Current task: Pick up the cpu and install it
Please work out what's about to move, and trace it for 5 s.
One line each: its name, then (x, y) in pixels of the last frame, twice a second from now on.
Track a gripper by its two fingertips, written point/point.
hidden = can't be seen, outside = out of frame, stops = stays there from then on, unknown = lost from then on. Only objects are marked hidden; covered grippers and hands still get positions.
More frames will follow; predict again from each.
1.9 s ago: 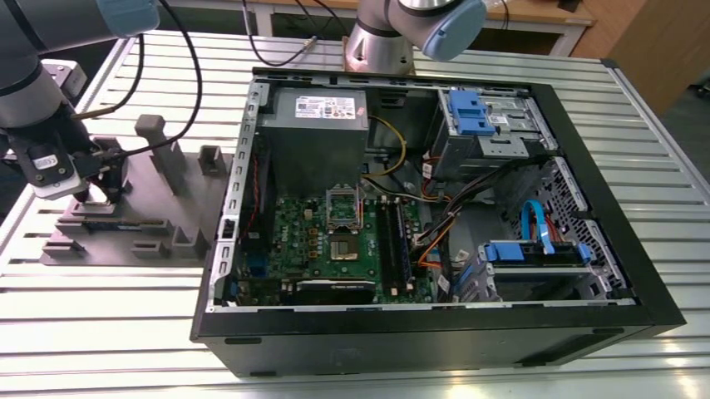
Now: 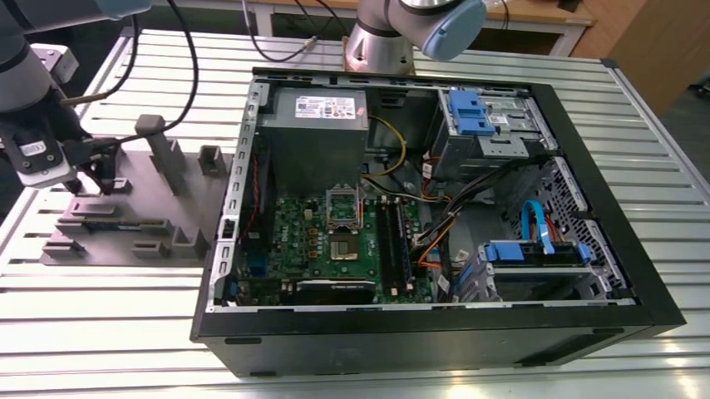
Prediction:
square silver CPU chip: (90, 186) (88, 183) (87, 182) (86, 182) (86, 182) (85, 180) (84, 180) (83, 178) stops
gripper: (110, 195)/(82, 194) (108, 192)/(80, 191) (108, 191)/(79, 191) (107, 191)/(79, 190) (107, 190)/(78, 190) (106, 190)/(78, 189) (106, 189)/(77, 188) (104, 187)/(75, 186) (103, 185)/(74, 184) stops

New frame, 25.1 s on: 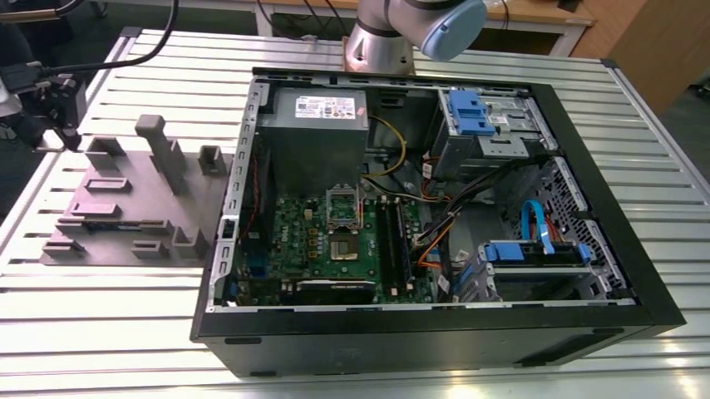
square silver CPU chip: (50, 141) (49, 140) (48, 138) (47, 136) (45, 135) (43, 133) (41, 131) (40, 129) (39, 127) (37, 125) (34, 122)
gripper: (75, 150)/(42, 149) (74, 149)/(41, 147) (73, 147)/(40, 146) (72, 146)/(38, 144) (71, 144)/(37, 143) (70, 143)/(36, 141) (67, 140)/(33, 139) (66, 138)/(31, 136) (64, 136)/(30, 135) (63, 134)/(28, 133) (61, 132)/(26, 130)

